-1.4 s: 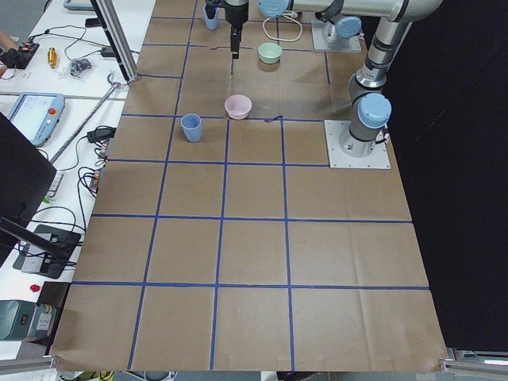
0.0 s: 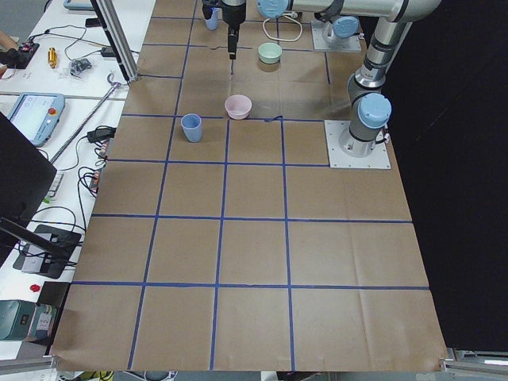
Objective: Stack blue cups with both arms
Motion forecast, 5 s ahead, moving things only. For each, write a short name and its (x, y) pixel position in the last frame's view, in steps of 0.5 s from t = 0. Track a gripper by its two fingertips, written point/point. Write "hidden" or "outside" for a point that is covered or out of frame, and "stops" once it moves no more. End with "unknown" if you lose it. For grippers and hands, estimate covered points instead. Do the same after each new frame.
blue cup: (191, 128) (191, 128) (191, 128) (191, 128) (191, 128) (191, 128) (195, 103) (199, 78) (203, 72) stops
right gripper: (233, 60)/(233, 56) (215, 81)/(215, 77) (197, 102)/(198, 97) (188, 119)/(189, 114) (188, 126)/(189, 121) (190, 126)/(190, 123) (194, 99)/(194, 96) (198, 72)/(198, 70) (202, 67)/(202, 63) (206, 62)/(207, 58) (211, 54)/(211, 50)

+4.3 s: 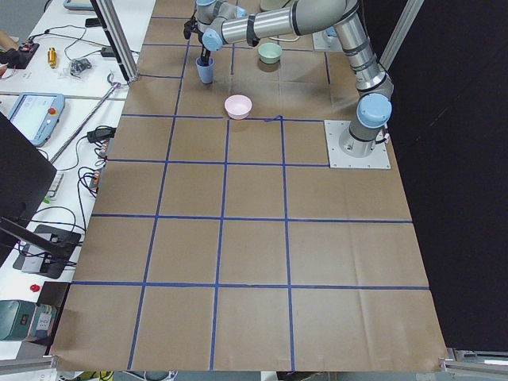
blue cup: hidden hidden hidden (206, 11) (205, 24) (203, 40) (202, 53) (202, 58) stops
right gripper: (204, 66)/(205, 62) (209, 58)/(209, 54) (214, 50)/(214, 46) (224, 54)/(224, 50) (230, 58)/(230, 54) (236, 61)/(236, 57) (240, 64)/(240, 60) stops
left gripper: outside outside outside (206, 3)/(206, 1) (205, 16)/(205, 13) (204, 32)/(204, 29) (204, 45)/(203, 41) (202, 47)/(201, 44) (199, 39)/(197, 34) outside outside

